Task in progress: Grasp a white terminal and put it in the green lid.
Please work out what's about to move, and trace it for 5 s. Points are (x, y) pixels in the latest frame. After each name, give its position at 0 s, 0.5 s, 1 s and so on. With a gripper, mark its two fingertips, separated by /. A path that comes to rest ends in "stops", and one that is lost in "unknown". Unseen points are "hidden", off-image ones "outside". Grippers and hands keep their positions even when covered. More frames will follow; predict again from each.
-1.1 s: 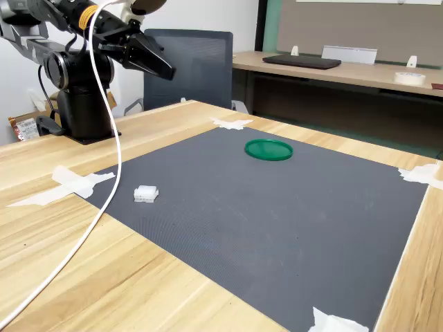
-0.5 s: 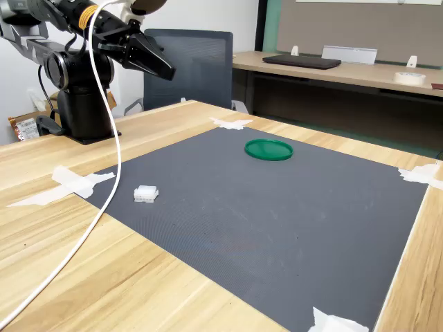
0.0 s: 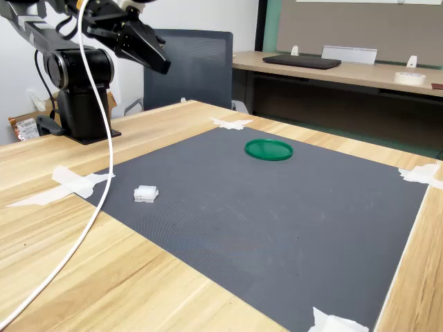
white terminal block: (146, 194) (146, 194) (146, 194) (146, 194) (146, 194) (146, 194) (146, 194) (146, 194) (146, 194) (149, 189) (156, 180)
black robot gripper: (165, 69)/(168, 66) (156, 88)/(160, 86) (146, 107)/(151, 105) (148, 127)/(151, 124) (142, 155)/(144, 151) (140, 172)/(143, 165) (133, 181)/(139, 167) (135, 193)/(141, 175) (140, 202)/(146, 186) (144, 198)/(149, 187) (166, 176)/(169, 166)

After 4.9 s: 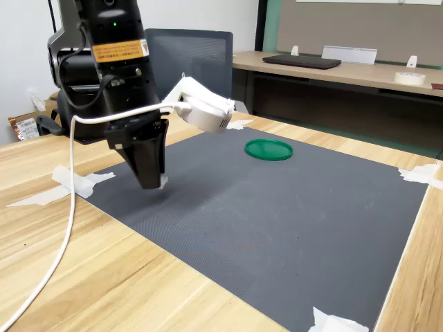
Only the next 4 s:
white terminal block: (156, 180) hidden (249, 108) (254, 121) (259, 133) (264, 146) stops
black robot gripper: (151, 187)/(156, 176) (226, 128)/(224, 122) (255, 113)/(246, 108) (262, 124)/(251, 119) (269, 136)/(255, 130) (276, 148)/(260, 140) (309, 89)/(293, 85) (262, 33)/(251, 33) (190, 43)/(190, 39)

